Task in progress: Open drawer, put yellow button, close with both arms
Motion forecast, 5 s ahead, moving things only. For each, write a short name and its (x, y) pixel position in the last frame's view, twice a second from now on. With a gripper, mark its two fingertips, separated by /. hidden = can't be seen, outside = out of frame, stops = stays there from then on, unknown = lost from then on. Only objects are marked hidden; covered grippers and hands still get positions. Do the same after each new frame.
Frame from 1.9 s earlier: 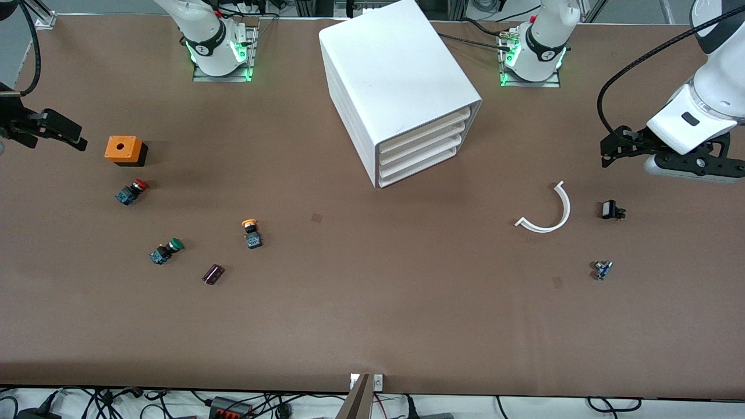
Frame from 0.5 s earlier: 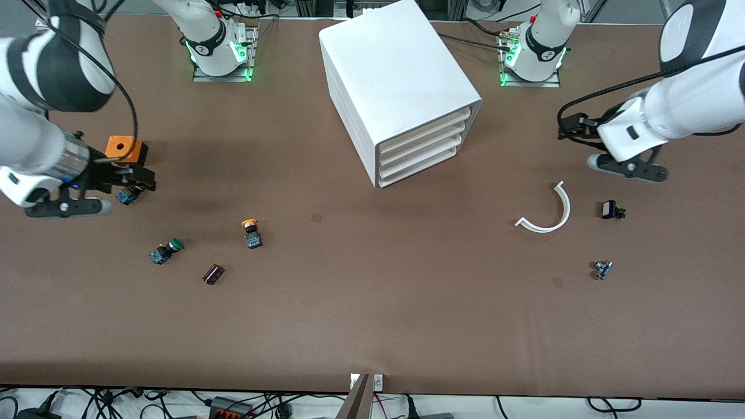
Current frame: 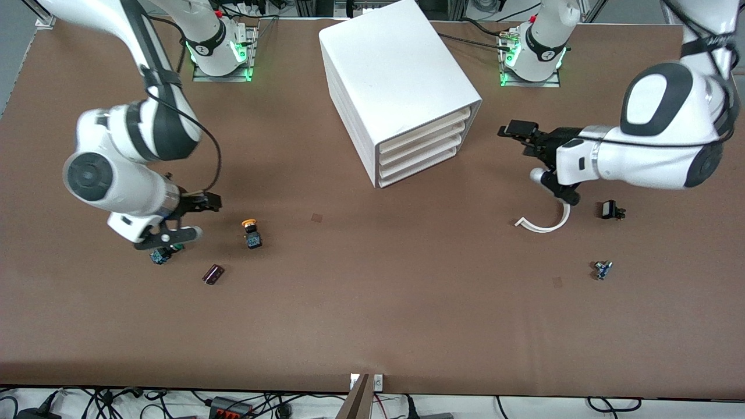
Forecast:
yellow push button: (251, 233) (251, 233) (251, 233) (251, 233) (251, 233) (250, 237) (255, 237) (310, 207) (364, 176) (407, 153) (428, 153)
white drawer: (424, 127) (424, 127) (424, 127) (424, 127) (424, 127) (428, 138) (434, 149) stops
robot's left gripper: (500, 132)/(522, 150) (465, 141)/(471, 159) (448, 128)/(449, 144) (440, 116)/(439, 130) (436, 119)/(436, 122) (446, 144)/(446, 146) (458, 166)/(458, 172) (489, 169)/(493, 185) (518, 171)/(539, 184) (534, 186)/(568, 189) (549, 201)/(586, 203)
robot's right gripper: (178, 215)/(214, 208) (215, 234)/(247, 226) (234, 240)/(264, 230) (237, 242)/(266, 233) (242, 241)/(263, 235) (243, 246)/(257, 242) (241, 252)/(257, 246) (285, 227)/(302, 219) (354, 182)/(372, 175) (402, 159)/(418, 152) (421, 163)/(436, 156)

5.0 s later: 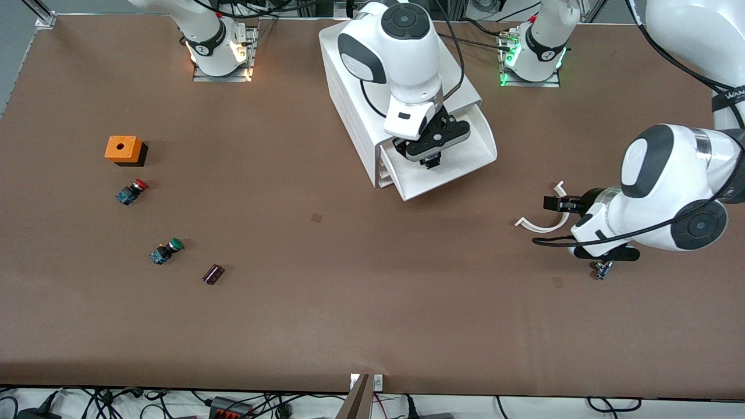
white drawer: (438, 150) (438, 150) (438, 150) (438, 150) (438, 150) (438, 150) (433, 142) (428, 134) (424, 127) stops
robot's left gripper: (547, 201)/(585, 203) (546, 210)/(583, 210) (546, 210)/(583, 211) (547, 211)/(584, 212) (535, 218)/(573, 215) (470, 214)/(503, 205) (442, 190)/(474, 183) (423, 167)/(454, 158) (417, 150)/(448, 142) (413, 146)/(444, 138) (443, 171)/(477, 164)
robot's right gripper: (422, 162)/(437, 155) (416, 152)/(430, 147) (421, 160)/(435, 154) (409, 161)/(444, 148) (326, 173)/(370, 167) (223, 213)/(268, 215) (138, 225)/(182, 231) (50, 201)/(94, 209) (9, 180)/(58, 183) (30, 170)/(76, 172) (35, 161)/(81, 163)

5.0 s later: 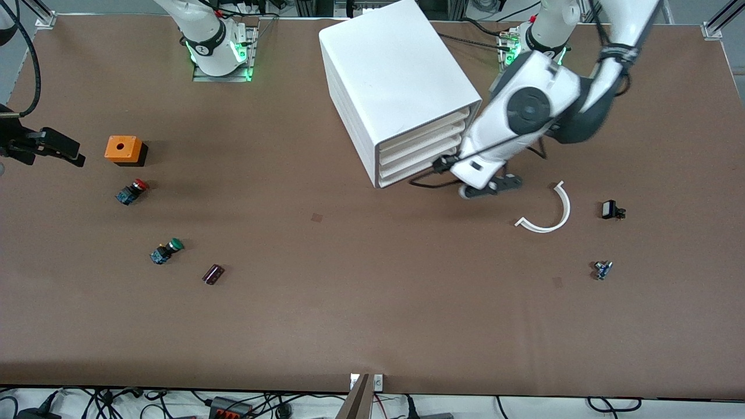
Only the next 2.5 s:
robot's left gripper: (439, 169)/(473, 161) (513, 190)/(552, 193) (574, 178)/(618, 188) (597, 164)/(644, 174) (612, 156)/(660, 163) (611, 154)/(658, 160)
robot's right gripper: (35, 161)/(81, 163) (36, 158)/(82, 160) (38, 157)/(83, 159) (45, 148)/(89, 150) (44, 149)/(89, 150) (44, 155)/(89, 157)

